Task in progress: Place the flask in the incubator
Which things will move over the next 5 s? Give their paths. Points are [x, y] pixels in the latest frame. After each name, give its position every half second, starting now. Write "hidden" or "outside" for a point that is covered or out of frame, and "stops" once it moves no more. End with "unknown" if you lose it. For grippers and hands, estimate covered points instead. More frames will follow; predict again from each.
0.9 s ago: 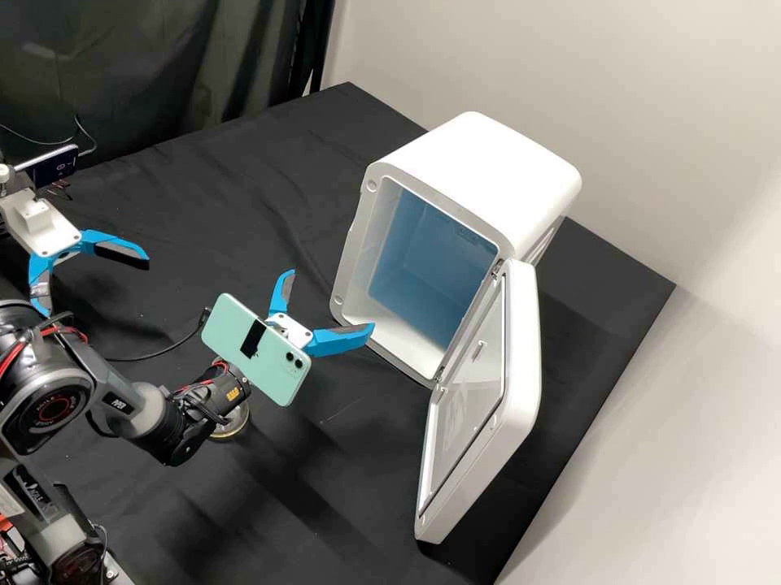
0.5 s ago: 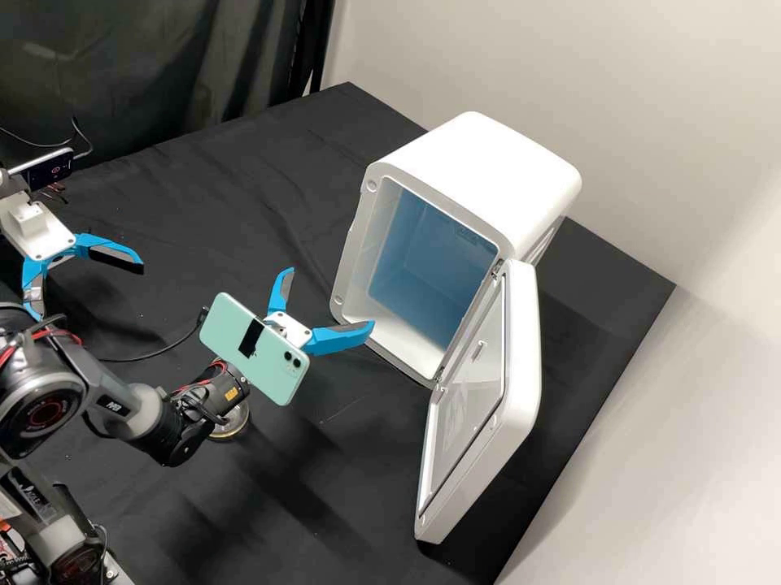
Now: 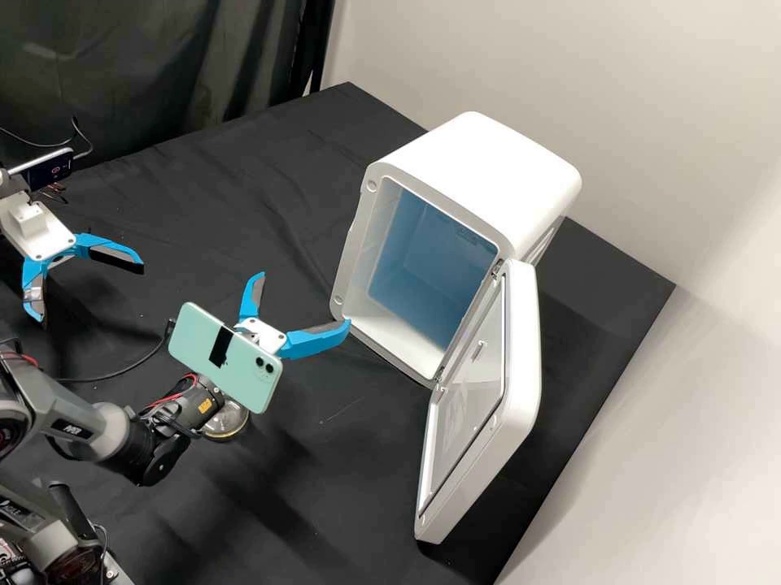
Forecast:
robot's right gripper: [299, 328] [282, 339] [267, 349] [252, 375] [226, 401] [222, 408] [225, 406] [226, 403] [230, 401] [230, 399] [270, 386]

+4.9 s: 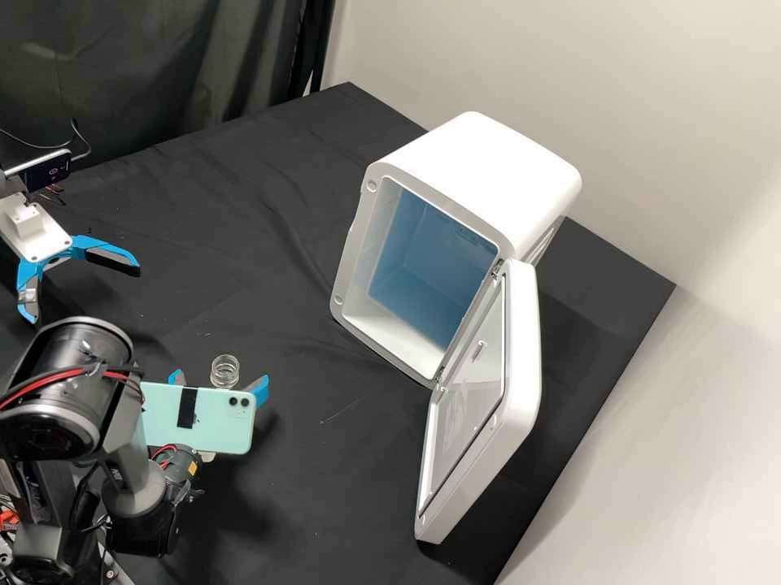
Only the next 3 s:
clear glass flask: [225, 403] [225, 403] [225, 403] [224, 401] [238, 394] [258, 387] [271, 383]
robot's right gripper: [224, 405] [228, 401] [229, 400] [268, 387] [271, 385] [317, 370] [324, 373]

